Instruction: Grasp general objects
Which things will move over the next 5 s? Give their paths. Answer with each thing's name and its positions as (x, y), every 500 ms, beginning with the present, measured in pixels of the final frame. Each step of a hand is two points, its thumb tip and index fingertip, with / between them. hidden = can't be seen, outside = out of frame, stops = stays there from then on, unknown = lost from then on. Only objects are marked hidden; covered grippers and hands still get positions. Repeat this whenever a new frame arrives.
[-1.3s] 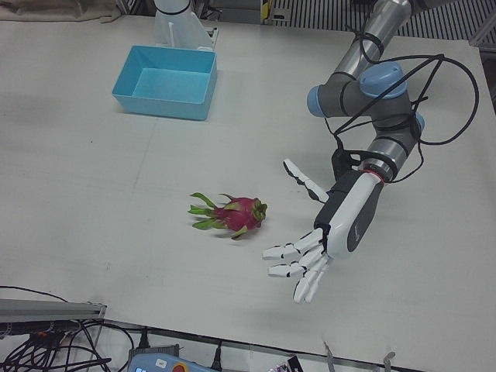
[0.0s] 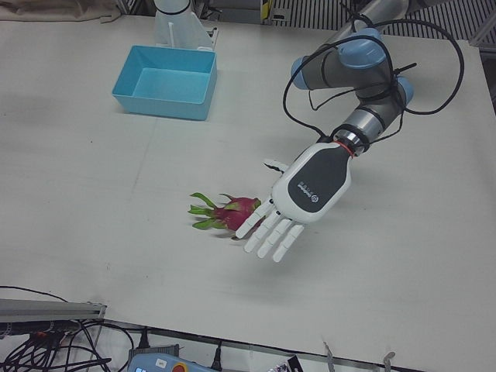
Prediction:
pink dragon fruit with green leaves: (233, 214) (233, 214) (233, 214) (233, 214) (233, 214) (233, 214) (233, 215) (231, 214) (225, 209) (214, 198) (182, 166)
white five-fingered robot hand: (265, 162)/(238, 235) (262, 174)/(228, 228) (257, 183)/(220, 228) (251, 189)/(216, 232) (249, 193)/(214, 236) (251, 196)/(217, 239) (252, 200)/(225, 238) (247, 201)/(231, 233) (241, 196)/(224, 226) (230, 186)/(214, 215) (199, 155)/(183, 185)

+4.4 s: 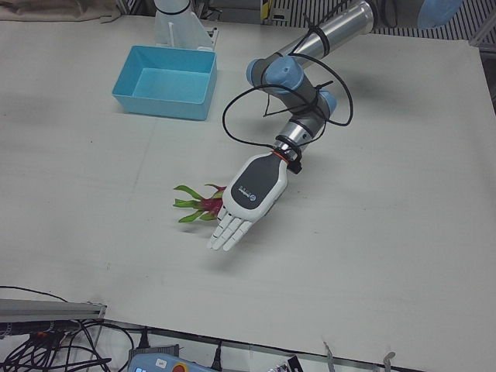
pink dragon fruit with green leaves: (219, 204) (187, 172) (169, 141) (161, 110) (153, 79) (151, 64) (150, 52) (158, 62) (168, 76) stops
white five-fingered robot hand: (236, 191)/(219, 220) (205, 161)/(189, 190) (185, 131)/(168, 162) (174, 101)/(155, 134) (162, 71)/(142, 107) (160, 57)/(140, 90) (159, 45)/(140, 75) (157, 44)/(133, 72) (154, 45)/(125, 70) (148, 65)/(111, 105) (141, 88)/(96, 150)

